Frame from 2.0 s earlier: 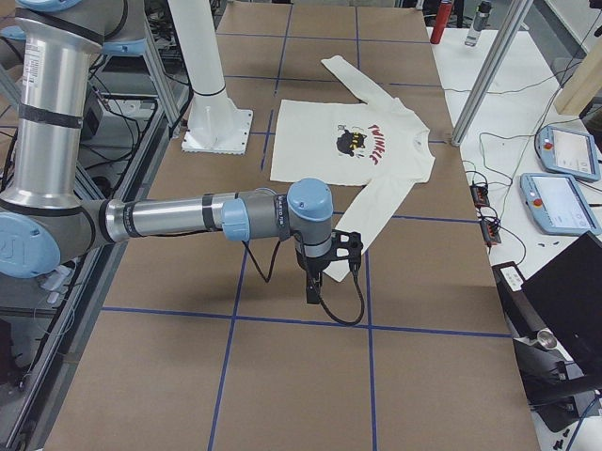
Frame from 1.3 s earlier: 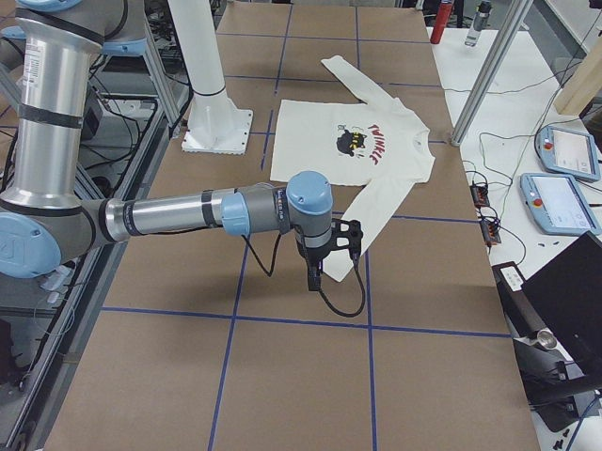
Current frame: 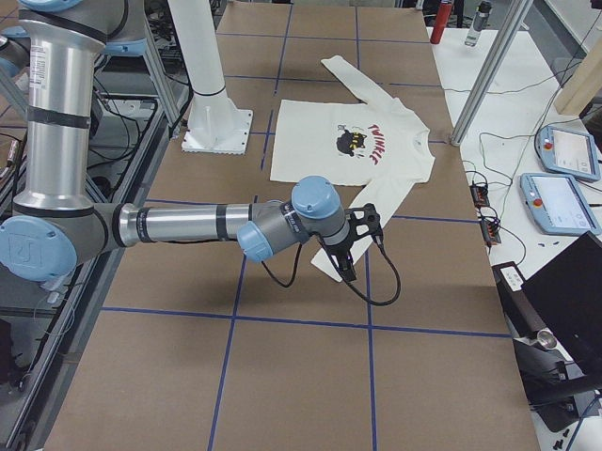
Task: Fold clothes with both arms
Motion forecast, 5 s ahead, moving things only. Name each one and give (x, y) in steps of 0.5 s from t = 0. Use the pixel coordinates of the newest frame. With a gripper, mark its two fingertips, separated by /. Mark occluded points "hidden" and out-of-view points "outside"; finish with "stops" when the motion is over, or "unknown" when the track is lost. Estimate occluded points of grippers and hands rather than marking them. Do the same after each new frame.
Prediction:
robot's right gripper: (344, 243)/(352, 274) (345, 232)/(347, 261) (345, 247)/(345, 272) (340, 262)/(339, 282) (342, 269)/(342, 287) (342, 269)/(342, 286) (343, 271)/(343, 280) (344, 268)/(344, 268) (359, 230)/(359, 230) (385, 176)/(385, 176) (406, 112)/(406, 113)

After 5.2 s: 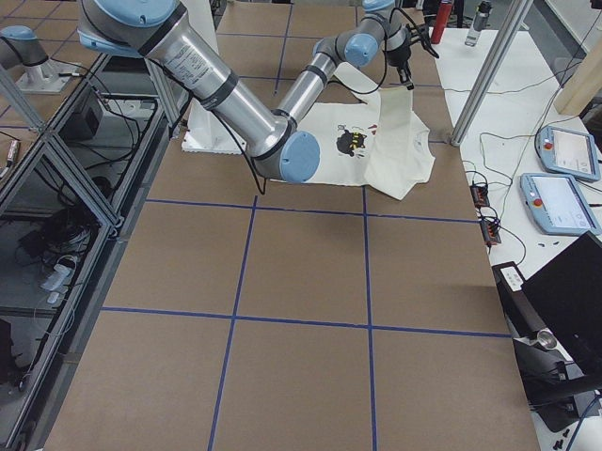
robot's left gripper: outside outside outside outside outside outside/(347, 1) (351, 17)/(341, 24) (337, 42)/(328, 48) (330, 52)/(321, 59) (327, 55)/(321, 61) (326, 56)/(320, 62)
robot's right gripper: (411, 91)/(411, 91) (395, 90)/(395, 90) (385, 90)/(385, 91) (384, 80)/(383, 84) (389, 67)/(386, 77) (396, 80)/(397, 94) (390, 126)/(399, 144) (377, 184)/(391, 205) (369, 198)/(383, 220) stops

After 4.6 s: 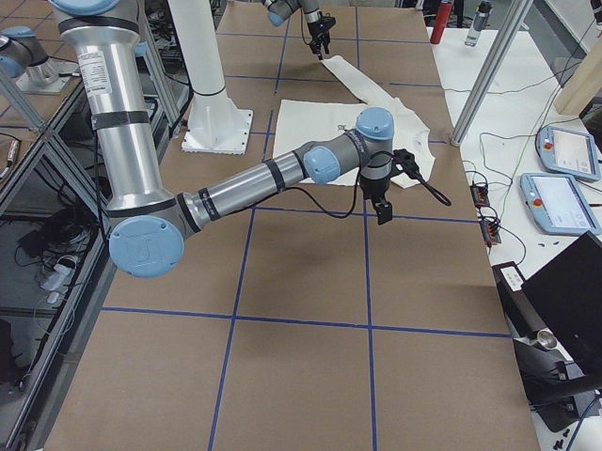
robot's left gripper: (327, 55)/(321, 61) (326, 57)/(321, 62) (326, 59)/(320, 64) (324, 61)/(322, 63) (327, 61)/(327, 61) (349, 58)/(349, 58) (374, 62)/(374, 62) (397, 81)/(397, 81) (380, 119)/(380, 119) (365, 142)/(365, 142) (366, 143)/(364, 146)

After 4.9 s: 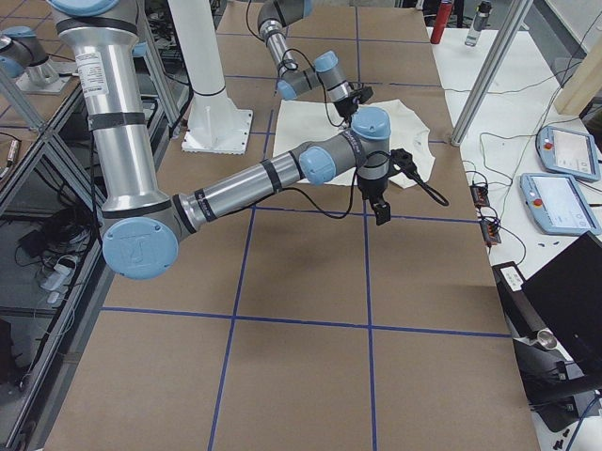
robot's left gripper: (366, 144)/(364, 146) (368, 129)/(362, 137) (366, 86)/(356, 96) (362, 53)/(350, 63) (361, 46)/(350, 54) stops
robot's right gripper: (366, 200)/(380, 223) (370, 191)/(384, 213) (372, 153)/(384, 174) (362, 132)/(371, 147) (361, 129)/(369, 139) (360, 136)/(366, 143) (359, 140)/(365, 145) (358, 144)/(363, 148) (357, 147)/(361, 150) stops

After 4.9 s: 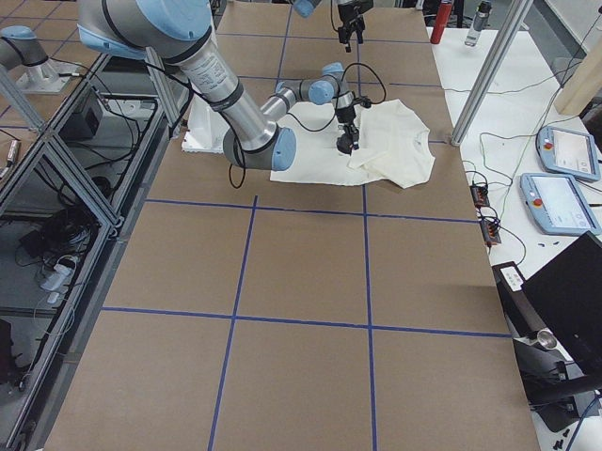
robot's left gripper: (360, 45)/(349, 53) (360, 45)/(349, 53) (360, 45)/(349, 53) (360, 44)/(348, 52) (360, 44)/(348, 52) (358, 45)/(349, 52) (341, 53)/(336, 58) (318, 74)/(318, 78) (300, 89)/(303, 91) (292, 97)/(294, 100) (288, 98)/(290, 102)
robot's right gripper: (356, 149)/(357, 150) (362, 146)/(362, 147) (379, 161)/(380, 161) (385, 170)/(385, 170) (384, 162)/(392, 166) (370, 137)/(374, 152) (336, 137)/(333, 158) (307, 143)/(298, 164) (300, 147)/(289, 165) (300, 143)/(288, 162) (300, 143)/(287, 162)

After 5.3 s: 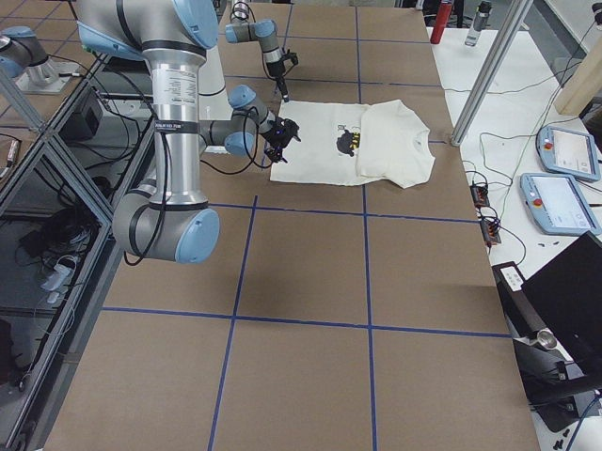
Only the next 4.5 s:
robot's right gripper: (299, 142)/(287, 162) (298, 142)/(286, 162) (297, 142)/(285, 161) (296, 142)/(284, 162) (296, 141)/(284, 161) (295, 142)/(283, 161) (290, 153)/(278, 170) (281, 159)/(269, 175) (274, 169)/(264, 183) (272, 173)/(263, 184)

